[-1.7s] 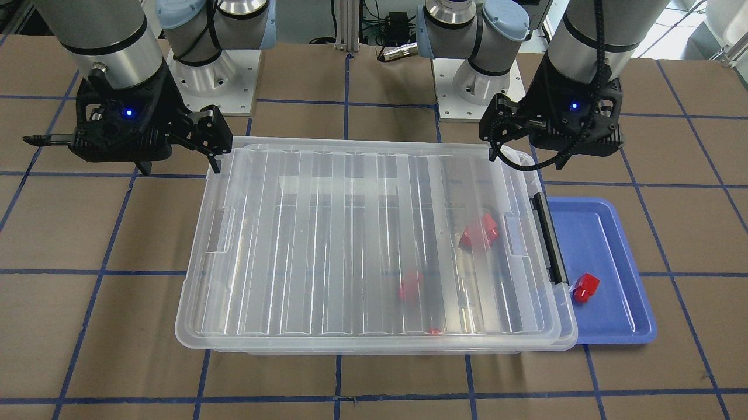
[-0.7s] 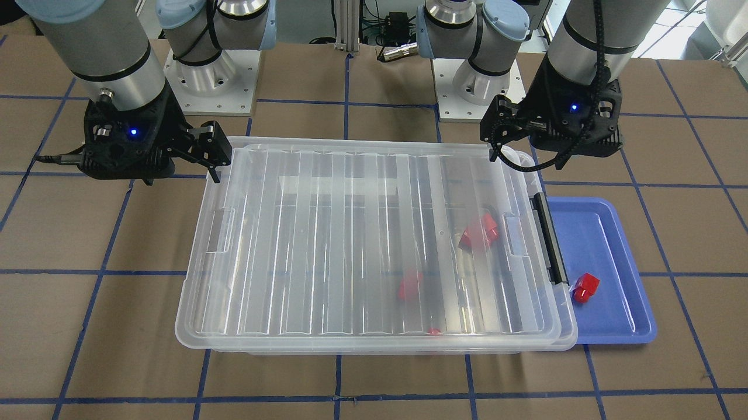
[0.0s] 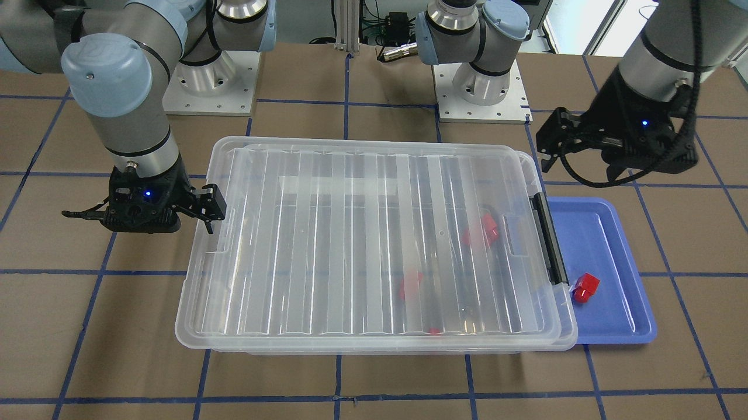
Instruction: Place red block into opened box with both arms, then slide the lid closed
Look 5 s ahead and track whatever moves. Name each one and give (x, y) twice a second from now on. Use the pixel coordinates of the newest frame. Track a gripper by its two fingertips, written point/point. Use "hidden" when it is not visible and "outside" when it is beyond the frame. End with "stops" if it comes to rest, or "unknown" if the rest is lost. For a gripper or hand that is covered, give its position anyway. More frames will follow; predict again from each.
clear plastic lid: (372, 241) (346, 241) (318, 241) (283, 240) (248, 238) stops
red block: (586, 287) (586, 287) (586, 287) (586, 287) (586, 287) (587, 289) (588, 291) (565, 278) (541, 266) (518, 257) (491, 266)
robot's left gripper: (607, 177)/(548, 169) (687, 210)/(632, 191) (684, 259)/(638, 238) (654, 289)/(613, 268) (619, 294)/(580, 273) (601, 290)/(564, 274) (591, 292)/(576, 285) (627, 276)/(609, 269) (585, 240)/(565, 235) (517, 252)/(498, 250) (486, 266)/(470, 266)
robot's right gripper: (209, 229)/(154, 228) (204, 231)/(149, 229) (149, 230)/(90, 220) (88, 221)/(28, 203) (94, 220)/(34, 204) (161, 180)/(98, 173) (182, 164)/(120, 158) (185, 161)/(124, 156) stops

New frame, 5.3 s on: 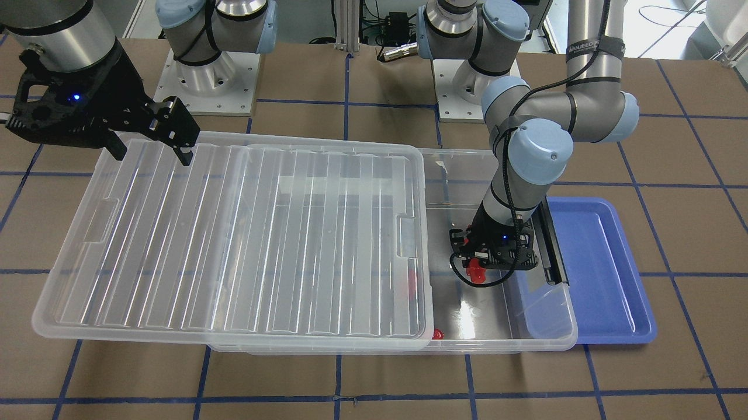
clear plastic lid: (248, 238) (248, 238) (248, 238) (248, 238) (248, 238) (248, 238) (248, 238) (248, 238) (248, 238) (254, 238) (267, 239)
robot's left gripper: (481, 265)/(464, 264) (494, 268)/(465, 267) (530, 248)/(478, 246) (555, 185)/(495, 182) (548, 153)/(489, 147) (550, 168)/(490, 161) stops
robot's right gripper: (186, 161)/(126, 155) (187, 160)/(126, 154) (186, 160)/(126, 155) (186, 159)/(125, 154) (184, 158)/(123, 153) (185, 158)/(124, 153) (185, 157)/(124, 152) (119, 166)/(56, 161) (53, 180)/outside (69, 193)/(17, 190) (94, 200)/(44, 199)

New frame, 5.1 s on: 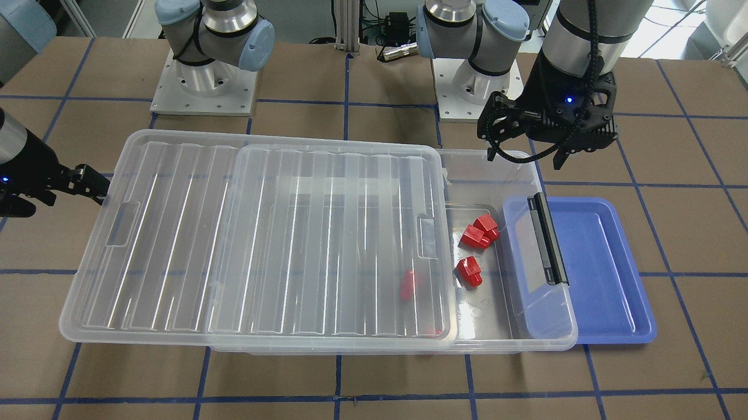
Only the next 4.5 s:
clear plastic lid: (271, 239) (306, 240) (342, 241) (372, 241) stops
robot's right gripper: (106, 202)/(56, 201) (155, 206)/(104, 207) (193, 207)/(142, 211) (191, 208)/(137, 213) (195, 167)/(132, 172) (202, 167)/(138, 171) stops

